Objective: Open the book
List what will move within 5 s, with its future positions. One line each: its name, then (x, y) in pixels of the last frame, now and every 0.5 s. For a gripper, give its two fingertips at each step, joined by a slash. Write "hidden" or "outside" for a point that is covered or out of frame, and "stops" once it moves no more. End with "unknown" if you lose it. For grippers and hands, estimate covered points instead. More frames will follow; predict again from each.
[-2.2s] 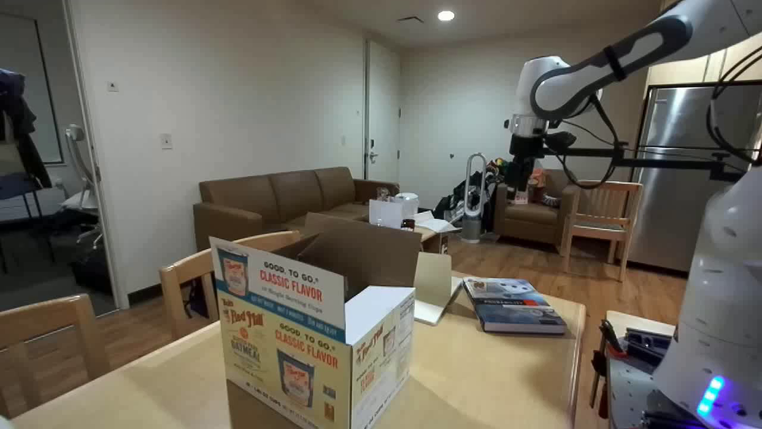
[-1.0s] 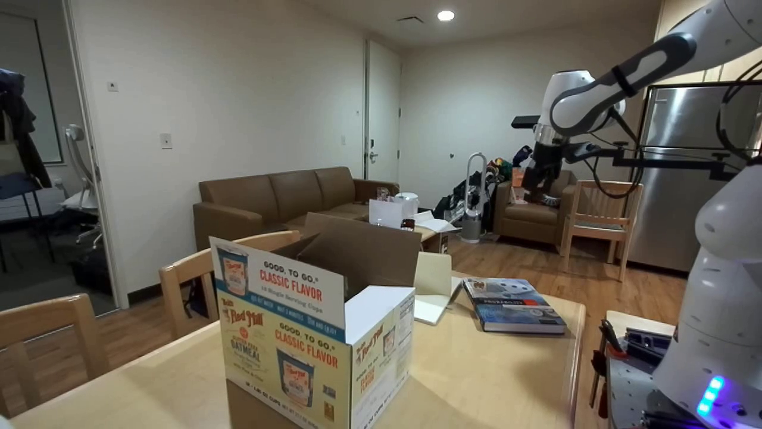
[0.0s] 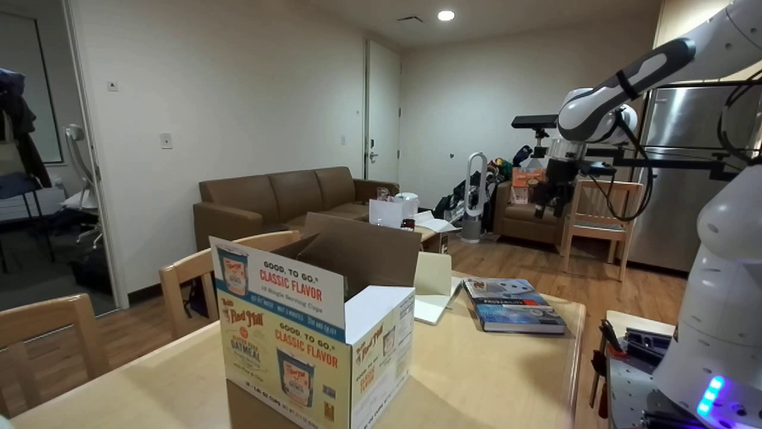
gripper: (556, 217)/(539, 218) (544, 205)/(524, 207) (550, 221)/(527, 221) (564, 244)/(538, 242) (567, 261)/(542, 256) (559, 281)/(537, 274) (558, 296)/(538, 287) (542, 295)/(528, 287) (536, 299)/(530, 295) (533, 295)/(530, 293) (529, 292)/(527, 291)

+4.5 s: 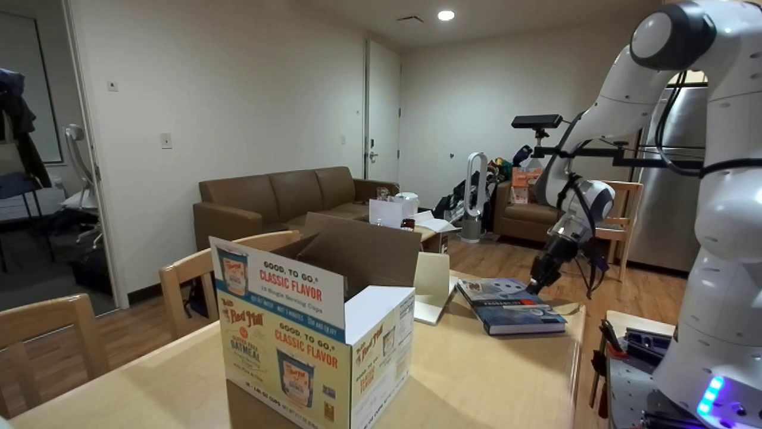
blue hardcover textbook: (508, 306) (499, 307) (491, 308) (482, 309) (474, 309) (467, 309) (462, 311) (456, 316) (445, 321) (431, 327) (427, 336)
open cardboard oatmeal box: (318, 331) (318, 331) (318, 331) (318, 331) (318, 331) (318, 331) (318, 331) (318, 331) (315, 332) (305, 338) (285, 347)
cream open notebook: (421, 290) (411, 288) (401, 287) (392, 286) hidden hidden hidden hidden hidden hidden (381, 287)
gripper: (532, 294)/(530, 293) (528, 292)/(526, 290) (504, 283)/(502, 282) (498, 283)/(495, 283) (481, 270)/(478, 271) (462, 258)/(459, 259) (442, 279)/(439, 280) (433, 288)/(432, 288) (418, 295)/(418, 296) (402, 298)/(402, 300) (387, 303)/(387, 310)

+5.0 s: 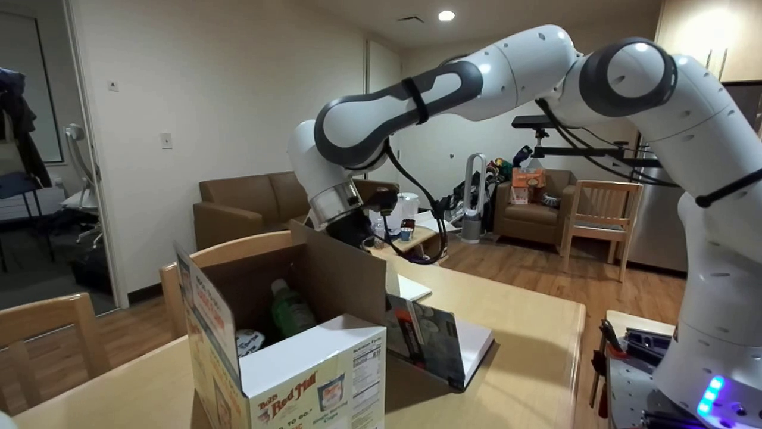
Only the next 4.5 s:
blue hardcover textbook: (427, 336) (426, 338) (425, 340) (425, 340) (425, 340) (425, 340) (422, 340) (415, 339) (405, 350) (400, 361)
open cardboard oatmeal box: (285, 347) (280, 349) (277, 350) (277, 350) (277, 350) (277, 350) (256, 359) (227, 370) (211, 377) (211, 377)
gripper: (387, 303)/(387, 310) (377, 306)/(375, 315) (371, 318)/(365, 322) (371, 319)/(365, 322) (371, 319)/(365, 322) (371, 318)/(365, 321) (359, 305)/(362, 317) (329, 289)/(342, 311) (311, 283)/(323, 308) (311, 283)/(323, 308)

